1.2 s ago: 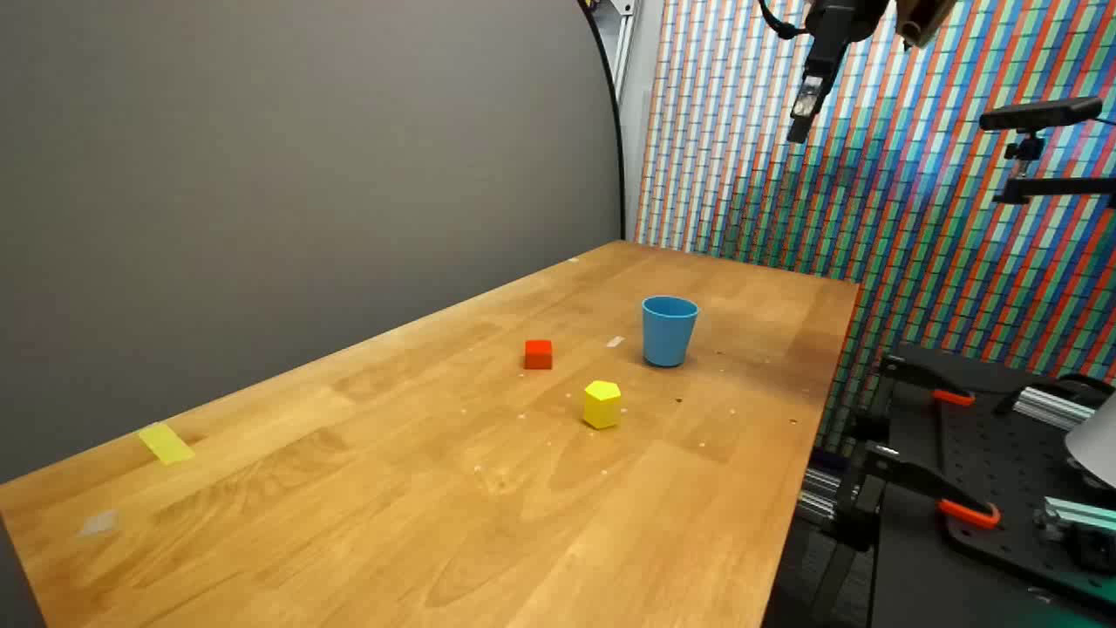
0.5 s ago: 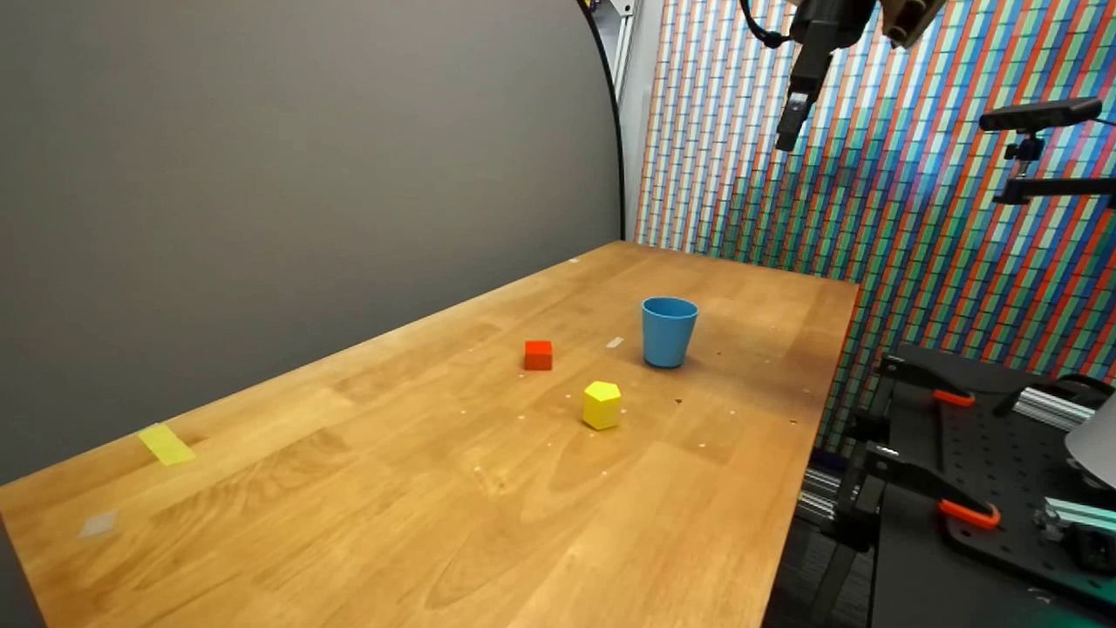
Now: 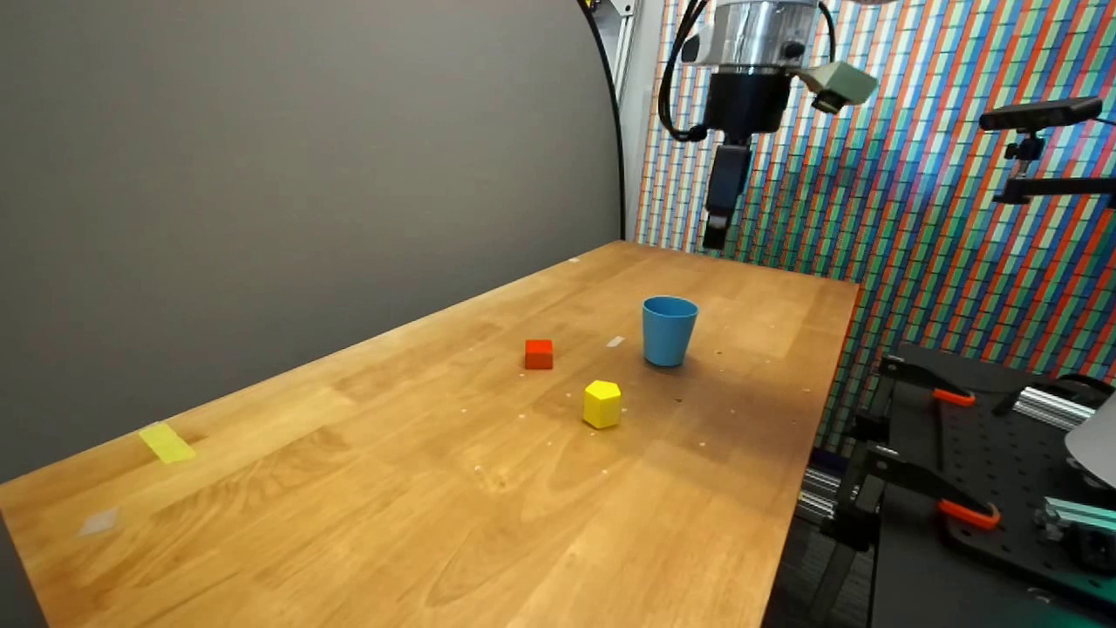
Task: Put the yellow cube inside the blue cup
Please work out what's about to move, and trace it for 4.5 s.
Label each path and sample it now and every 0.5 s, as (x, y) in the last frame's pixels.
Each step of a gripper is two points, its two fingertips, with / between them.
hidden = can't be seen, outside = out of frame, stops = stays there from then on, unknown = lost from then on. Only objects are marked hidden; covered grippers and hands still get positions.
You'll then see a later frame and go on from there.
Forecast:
yellow block: (602, 405) (602, 405) (602, 405) (602, 405) (602, 405) (602, 402) (611, 364) (649, 251) (693, 274) (685, 286)
gripper: (720, 226)/(714, 245) (691, 299)/(688, 337) (659, 357)/(661, 403) (630, 377)/(632, 425) (610, 390)/(617, 441) (598, 408)/(606, 441) (600, 369)/(603, 391) (652, 252)/(646, 268) (699, 281)/(691, 297) (691, 285)/(682, 305)

